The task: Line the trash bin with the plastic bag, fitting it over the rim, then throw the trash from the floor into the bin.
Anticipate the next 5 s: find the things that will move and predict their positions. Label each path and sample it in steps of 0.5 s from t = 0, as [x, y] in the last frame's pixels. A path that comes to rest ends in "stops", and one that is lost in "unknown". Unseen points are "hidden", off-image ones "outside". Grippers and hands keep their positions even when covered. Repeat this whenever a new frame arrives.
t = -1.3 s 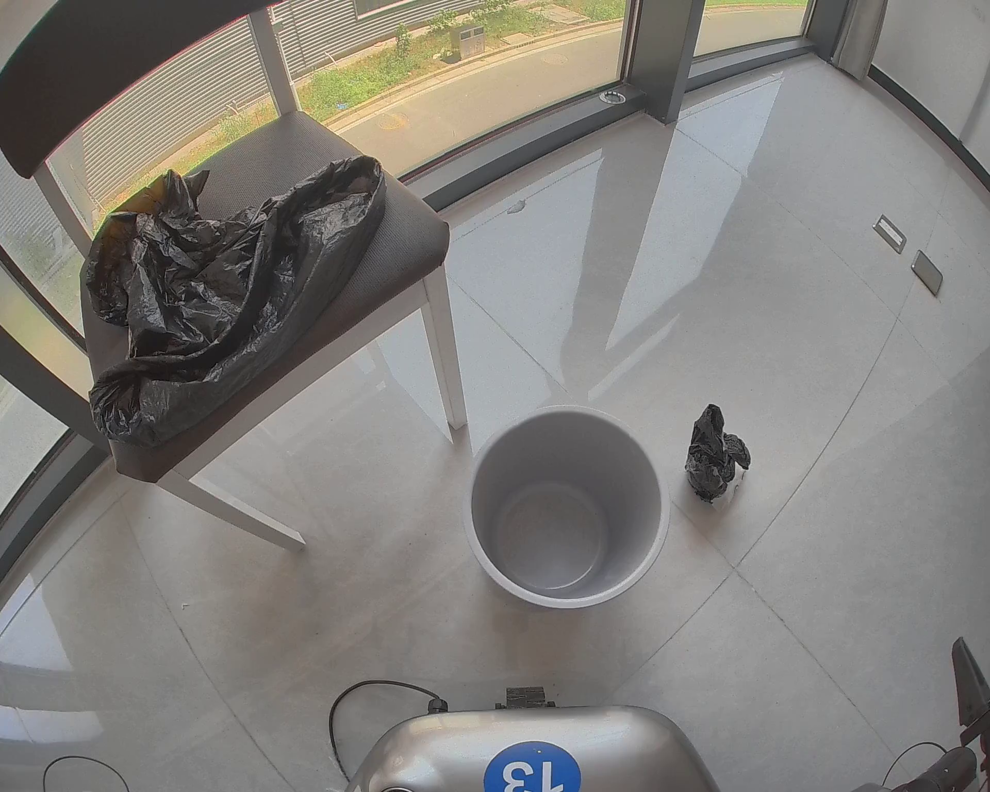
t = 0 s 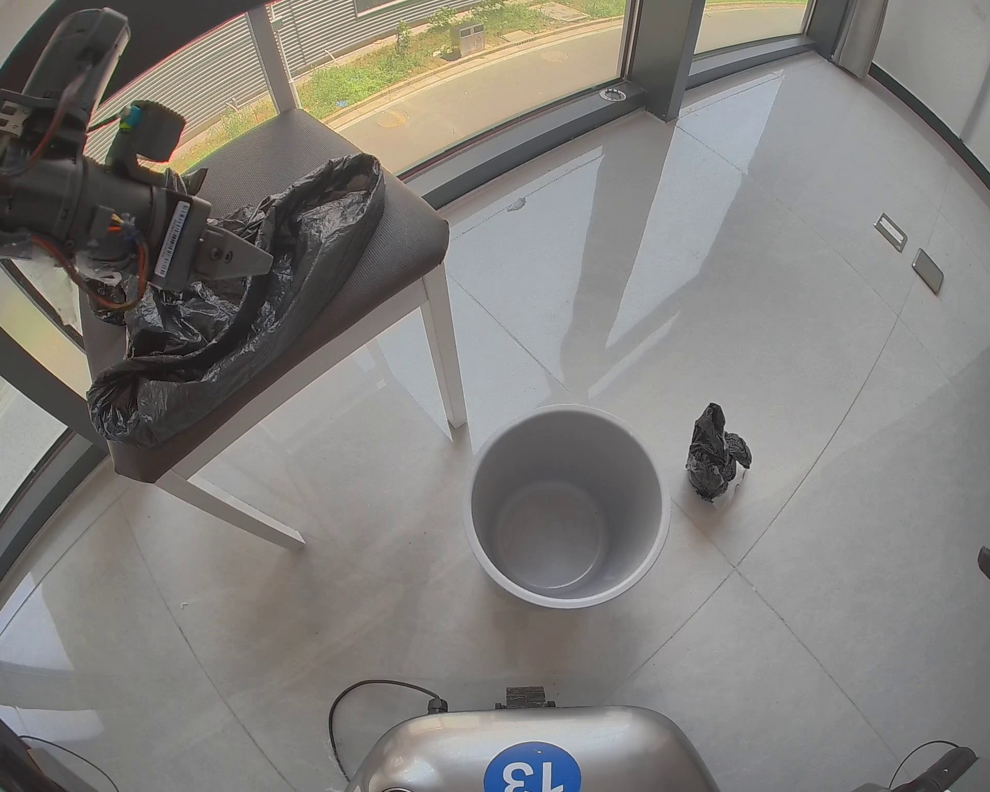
black plastic bin liner: [229, 294] [229, 294] [229, 294] [229, 294] [229, 295] [240, 299] [257, 306] [316, 312] [431, 311] [491, 330] [505, 316]
robot's left gripper: [205, 247] [227, 260] [221, 279] [218, 286] [229, 291] [230, 283] [238, 274] [306, 244] [416, 184] [507, 263] [467, 314]
robot's right gripper: outside outside outside outside outside outside outside [986, 517] [947, 513] [876, 509] [849, 537]

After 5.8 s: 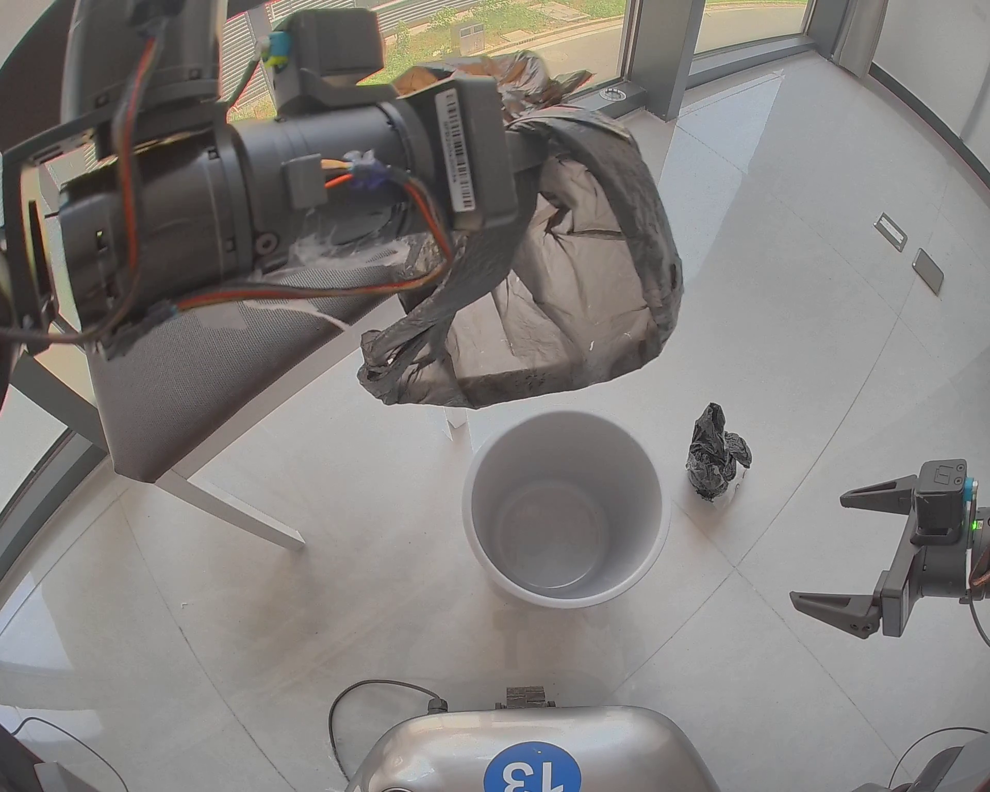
black plastic bin liner: [526, 244] [569, 240] [592, 225] [588, 202] [589, 190] [593, 190] [605, 205] [621, 274] [625, 387] [629, 499] [616, 529]
robot's left gripper: [509, 157] [548, 59] [554, 31] [562, 9] outside outside outside [625, 110] [580, 385] [557, 443] [544, 475]
robot's right gripper: [844, 548] [796, 486] [741, 435] [686, 420] [677, 363] [671, 331] [668, 334] [724, 456] [773, 620] [737, 621] [710, 626]

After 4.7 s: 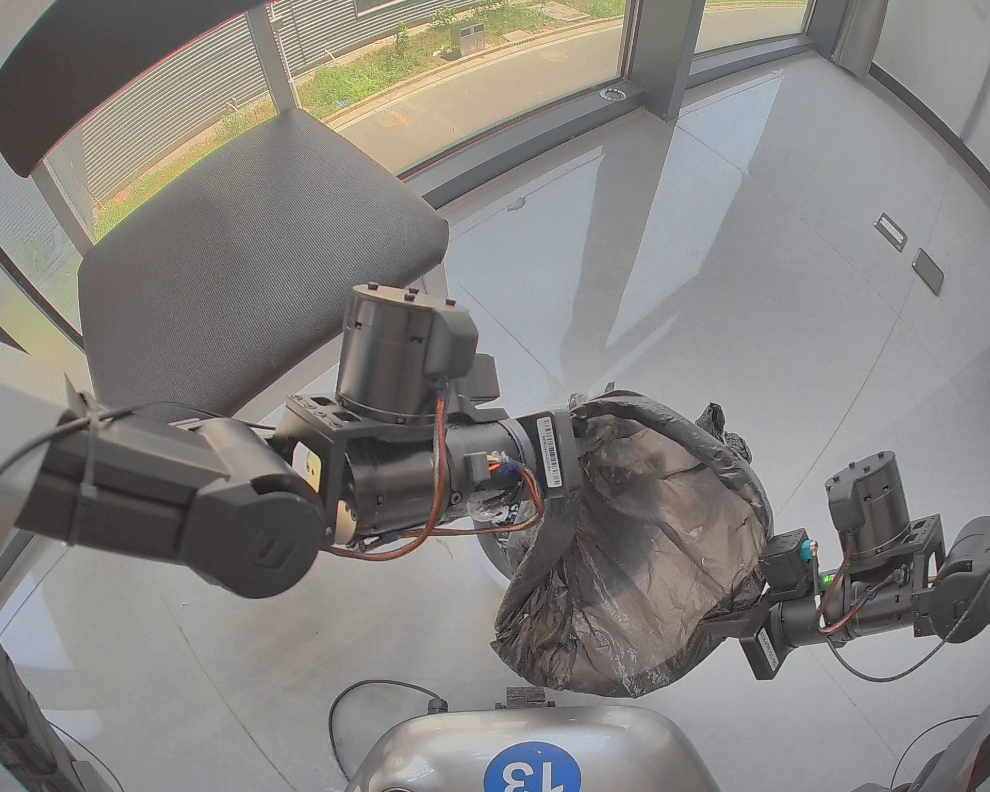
black plastic bin liner: [631, 544] [605, 519] [583, 495] [575, 483] [565, 485] [560, 485] [561, 488] [562, 489] [554, 487] [538, 476] [557, 489]
gray round trash bin: [566, 507] [566, 507] [566, 507] [566, 507] [566, 507] [566, 507] [566, 507] [566, 507] [558, 501] [541, 490] [563, 504]
robot's left gripper: [558, 451] [533, 455] [467, 400] [471, 393] [467, 393] [459, 382] [460, 375] [463, 425] [416, 443] [424, 437] [446, 413]
robot's right gripper: [724, 621] [703, 600] [705, 526] [697, 495] [692, 489] [687, 478] [683, 465] [673, 465] [682, 465] [686, 475] [685, 476]

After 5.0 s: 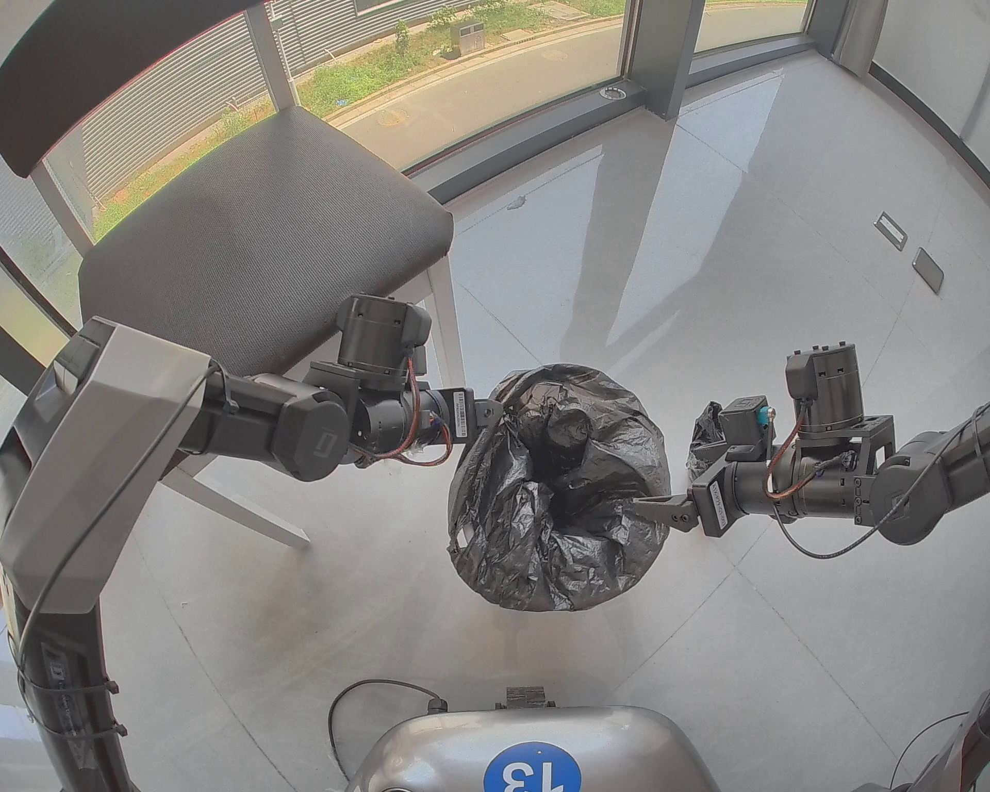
black plastic bin liner: [557, 489] [557, 489] [557, 489] [556, 490] [554, 493] [552, 497] [557, 500] [563, 503] stops
robot's left gripper: [446, 413] [466, 422] [457, 442] [433, 435] [411, 433] [411, 439] [435, 457] [417, 439] [408, 434] [431, 373] [456, 326]
robot's right gripper: [685, 476] [682, 479] [684, 476] [684, 478] [684, 482] [684, 483] [683, 485] [692, 484] [719, 487] [780, 461] [757, 442]

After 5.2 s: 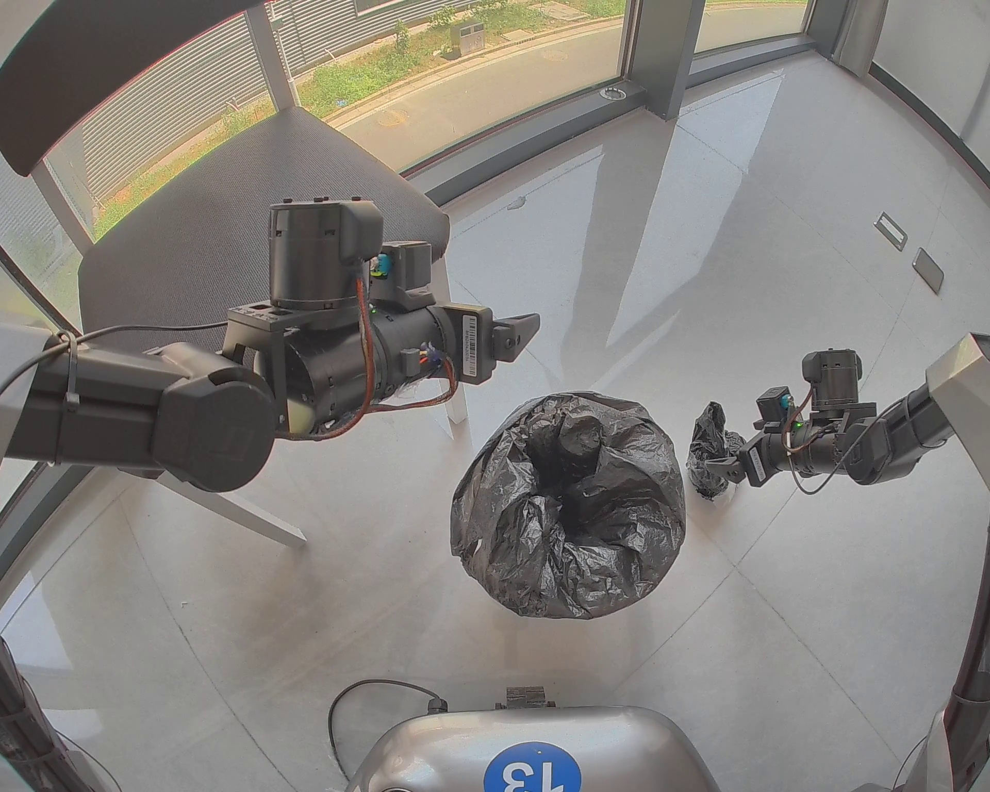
crumpled black and white plastic trash: [716, 455] [721, 443] [726, 430] [746, 399] [763, 354] [698, 431] [655, 456] [612, 482] [596, 497] [586, 508] [577, 520]
robot's left gripper: [467, 320] [473, 303] [472, 292] [470, 314] [458, 363] [467, 382] [485, 389] [496, 393] [496, 395] [482, 404] [473, 402]
robot's right gripper: [744, 444] [722, 433] [718, 445] [765, 379] [796, 321] [713, 411] [648, 442] [612, 469] [599, 462] [576, 476] [575, 478]

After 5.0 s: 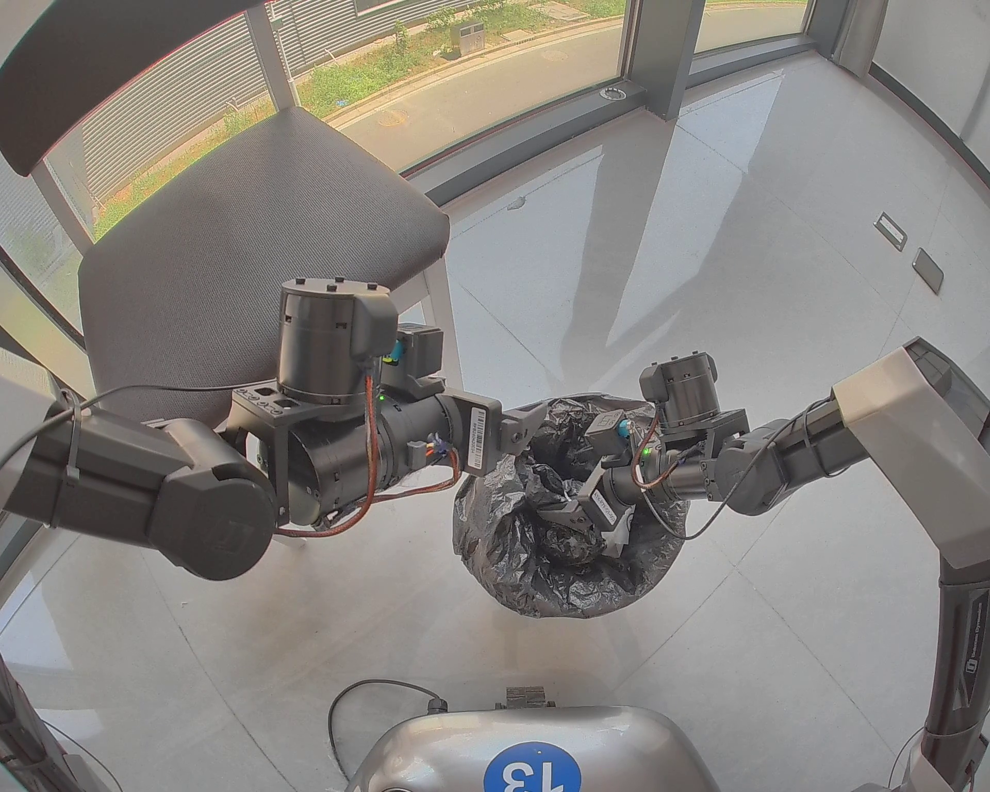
robot's left gripper: [473, 402] [469, 402] [463, 402] [439, 460] [331, 447] [75, 543] outside outside [60, 710] [83, 703] [86, 704]
robot's right gripper: [575, 478] [597, 445] [648, 412] [740, 407] [872, 445] [964, 538] [977, 629] [956, 671] stops

